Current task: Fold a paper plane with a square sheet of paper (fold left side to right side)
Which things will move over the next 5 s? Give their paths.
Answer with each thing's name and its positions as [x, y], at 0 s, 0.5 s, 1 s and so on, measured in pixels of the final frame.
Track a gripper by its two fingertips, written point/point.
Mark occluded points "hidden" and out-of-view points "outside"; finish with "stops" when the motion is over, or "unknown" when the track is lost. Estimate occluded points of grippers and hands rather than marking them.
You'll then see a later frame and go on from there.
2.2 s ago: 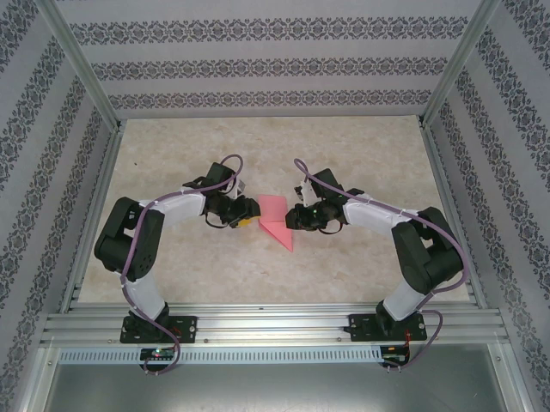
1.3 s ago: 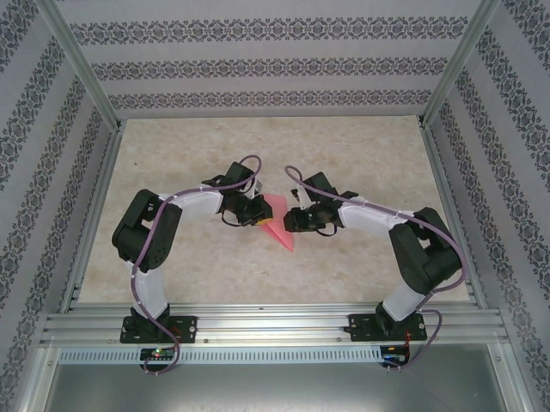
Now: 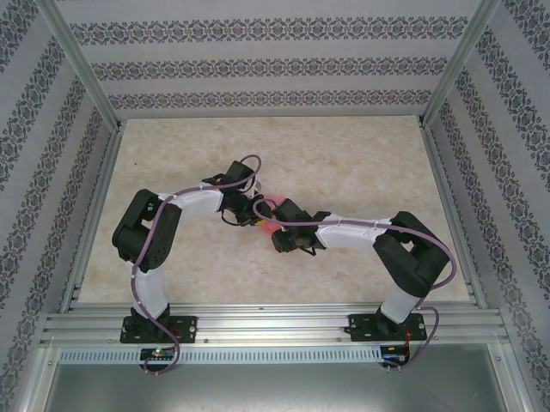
robot's left gripper: [268, 221]/[271, 219] [270, 217]/[272, 215] [268, 218]/[272, 216] [253, 206]/[267, 199] [250, 212]/[261, 205] [266, 223]/[274, 218] stops
robot's right gripper: [278, 243]/[287, 239] [280, 242]/[288, 239] [283, 241]/[286, 240] [283, 241]/[285, 240] [281, 238]/[282, 238] [279, 234]/[280, 234] [279, 235]/[281, 235] [279, 236]/[280, 236] [278, 236]/[281, 236] [286, 218]/[292, 219] [284, 209]/[289, 211]

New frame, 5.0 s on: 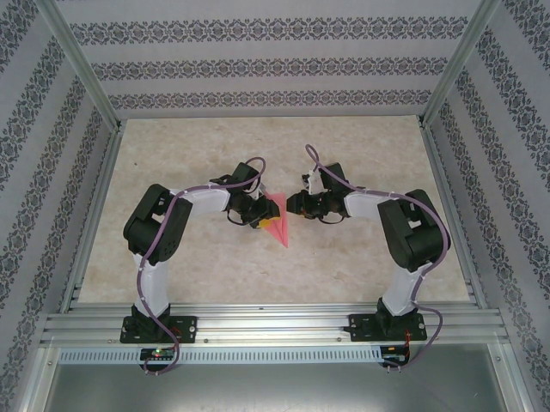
robot's left gripper: [269, 224]/[278, 219] [269, 224]/[278, 219] [269, 224]/[278, 219] [269, 224]/[279, 218] [269, 224]/[279, 218] [269, 224]/[279, 218] [270, 224]/[279, 218] [273, 216]/[283, 210] [277, 212]/[283, 210] stops

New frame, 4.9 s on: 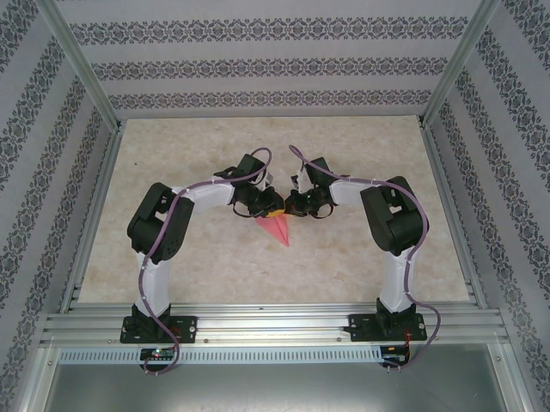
robot's right gripper: [282, 213]/[283, 213] [282, 213]/[282, 213] [282, 213]/[282, 213] [282, 212]/[284, 213] [282, 214]/[286, 215] [276, 237]/[280, 237] [277, 238]/[280, 239] [278, 239]/[282, 239] [280, 241]/[283, 242] [287, 250]/[288, 250] [283, 229]/[285, 229]

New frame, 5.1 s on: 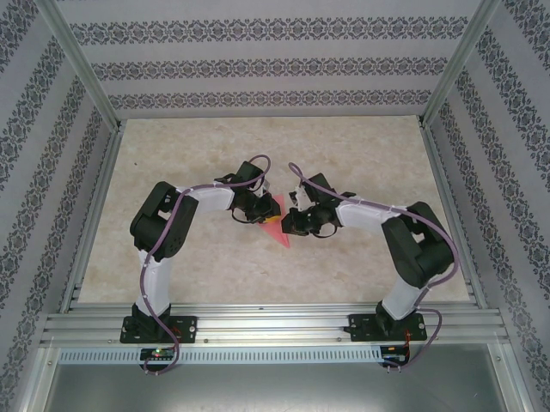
robot's left gripper: [275, 218]/[278, 216] [275, 218]/[278, 216] [274, 218]/[278, 216] [274, 218]/[278, 216] [274, 218]/[278, 216] [274, 218]/[278, 216] [274, 218]/[278, 216] [273, 218]/[277, 216] [270, 215]/[273, 213] [280, 228]/[281, 227] [280, 230]/[282, 229]

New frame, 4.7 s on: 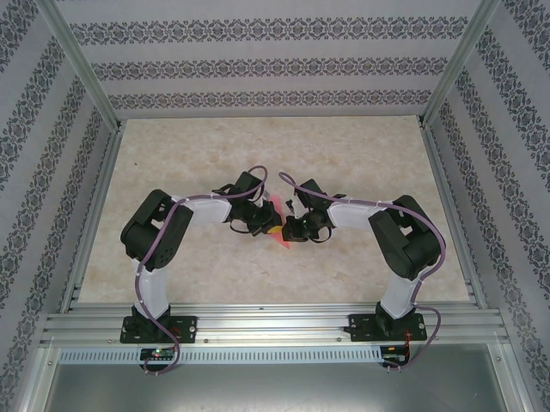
robot's left gripper: [281, 228]/[282, 227] [280, 230]/[281, 229] [278, 229]/[280, 228] [276, 225]/[279, 222] [274, 218]/[278, 215] [270, 208]/[274, 205] [267, 202]/[272, 198] [260, 191]/[265, 187] [240, 167]/[248, 161] [249, 199]/[257, 193] [267, 208]/[275, 203]
robot's right gripper: [284, 240]/[284, 240] [284, 240]/[284, 240] [284, 241]/[284, 241] [281, 238]/[282, 238] [281, 237]/[281, 237] [281, 237]/[281, 237] [280, 237]/[281, 237] [280, 237]/[281, 237] [283, 238]/[286, 238] [299, 208]/[307, 208] [308, 207]/[316, 209]

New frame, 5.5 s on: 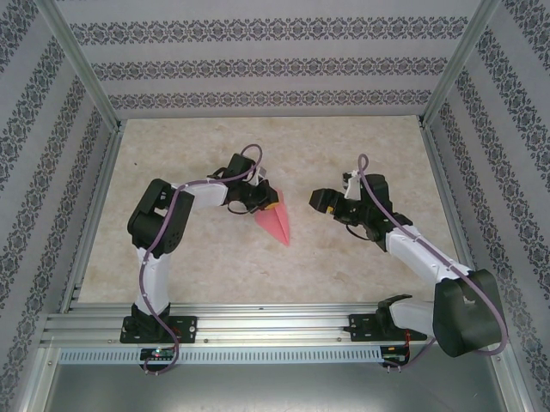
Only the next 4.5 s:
pink folded paper: [273, 214] [279, 191] [284, 168] [285, 160] [285, 159] [285, 160] [290, 165] [298, 171] [295, 195] [291, 211]
robot's left gripper: [278, 203]/[279, 202] [285, 141]/[286, 141] [288, 141]/[288, 140] [288, 146]/[288, 145] [287, 148]/[288, 147] [288, 149]/[288, 148] [275, 154]/[282, 145] [215, 153]/[230, 144] [186, 167]/[209, 156] [184, 174]/[207, 162]
robot's right gripper: [309, 198]/[323, 206] [302, 182]/[308, 194] [295, 170]/[292, 182] [291, 168]/[288, 179] [288, 174]/[286, 182] [290, 177]/[289, 182] [289, 184]/[289, 185] [300, 189]/[300, 189] [318, 213]/[318, 212] [302, 227]/[305, 221]

